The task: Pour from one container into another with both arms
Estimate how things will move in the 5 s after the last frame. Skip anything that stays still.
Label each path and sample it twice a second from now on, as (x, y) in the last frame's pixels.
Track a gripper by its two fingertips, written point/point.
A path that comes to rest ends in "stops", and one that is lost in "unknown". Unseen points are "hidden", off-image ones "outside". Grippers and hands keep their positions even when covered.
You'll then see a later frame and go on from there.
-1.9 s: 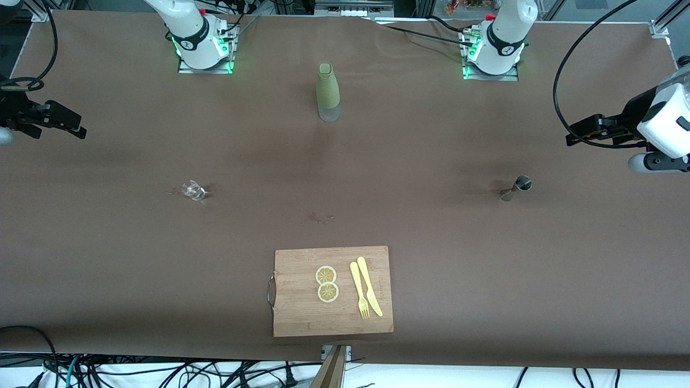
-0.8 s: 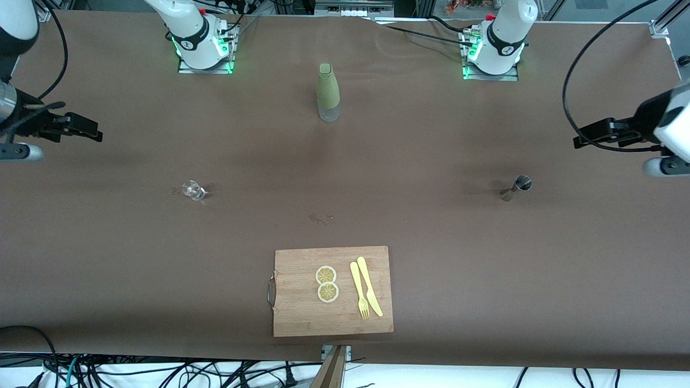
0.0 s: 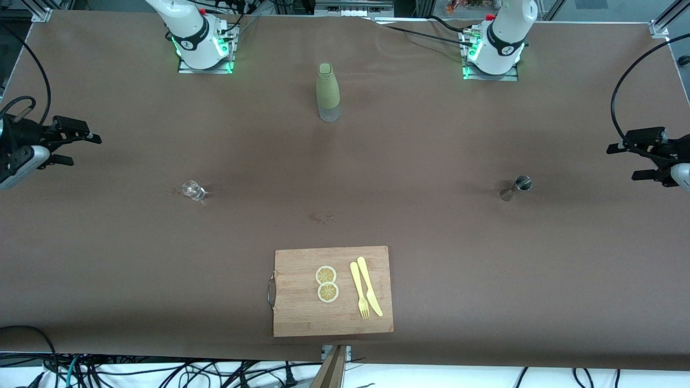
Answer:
small clear glass cup: (193, 191) (193, 191) (193, 191) (193, 191) (193, 191) (193, 191) (193, 191) (193, 190) (202, 195) (221, 199) (252, 200)
metal jigger: (516, 188) (516, 188) (516, 188) (516, 188) (516, 188) (516, 188) (516, 188) (515, 185) (509, 188) (484, 194) (429, 201)
robot's left gripper: (609, 151)/(631, 175) (594, 158)/(597, 189) (564, 167)/(562, 197) (541, 170)/(543, 198) (523, 171)/(526, 198) (512, 174)/(514, 200) (511, 175)/(512, 199) (508, 184)/(509, 191) (509, 187)/(509, 193) (480, 195)/(480, 202) (420, 203)/(419, 210)
robot's right gripper: (74, 162)/(99, 141) (103, 181)/(113, 153) (142, 199)/(143, 169) (171, 207)/(173, 179) (191, 206)/(192, 179) (201, 203)/(200, 177) (206, 202)/(205, 177) (209, 194)/(209, 187) (214, 196)/(214, 192) (241, 199)/(240, 195) (273, 200)/(272, 196)

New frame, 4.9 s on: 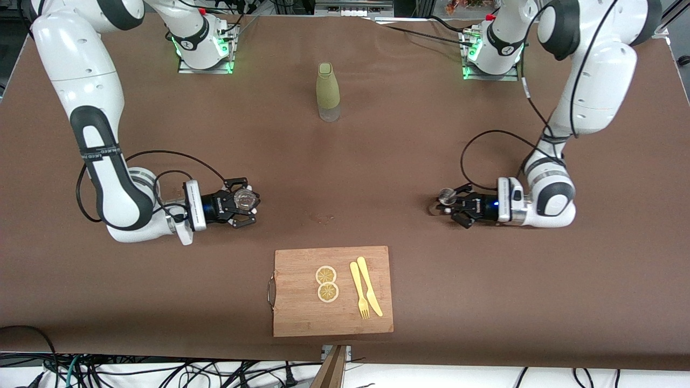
small clear glass cup: (246, 199) (268, 202) (289, 205) (304, 205) (311, 203) (309, 202) (309, 200) (310, 200) (310, 200) (288, 202) (261, 203)
metal jigger: (441, 202) (399, 201) (357, 201) (341, 203) (331, 205) (327, 205) (325, 205) (324, 207) (323, 207) (341, 211) (364, 217)
robot's left gripper: (436, 201)/(436, 207) (383, 203)/(383, 210) (351, 199)/(351, 206) (335, 201)/(334, 208) (327, 203)/(327, 209) (325, 204)/(325, 210) (323, 204)/(323, 211) (322, 205)/(322, 211) (320, 205)/(320, 212) (321, 207)/(321, 213) (336, 218)/(336, 225)
robot's right gripper: (266, 199)/(265, 195) (290, 204)/(289, 199) (307, 209)/(307, 204) (325, 208)/(325, 203) (322, 208)/(322, 204) (316, 207)/(316, 203) (314, 206)/(313, 202) (314, 206)/(313, 202) (314, 206)/(314, 201) (323, 203)/(323, 199) (300, 210)/(300, 206)

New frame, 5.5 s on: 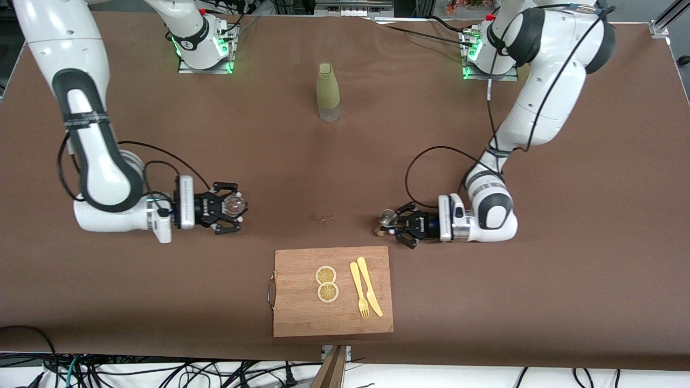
small clear glass cup: (235, 205) (201, 204) (190, 201) stops
metal jigger: (385, 222) (442, 214) (494, 203) (515, 190) stops
robot's left gripper: (379, 222)/(379, 229) (436, 215)/(436, 221) (490, 202)/(490, 208) (511, 188)/(511, 195) (509, 185)/(508, 191) (511, 181)/(511, 200) (530, 188)/(530, 216) (550, 193)/(551, 220) (562, 192)/(570, 214) (545, 183)/(566, 199) (545, 164)/(579, 184)
robot's right gripper: (253, 209)/(253, 205) (210, 209)/(210, 205) (209, 203)/(210, 199) (206, 207)/(206, 194) (190, 214)/(193, 188) (156, 213)/(159, 185) (124, 211)/(129, 181) (101, 200)/(110, 171) (83, 176)/(106, 154) (66, 149)/(104, 146) (56, 146)/(93, 152)

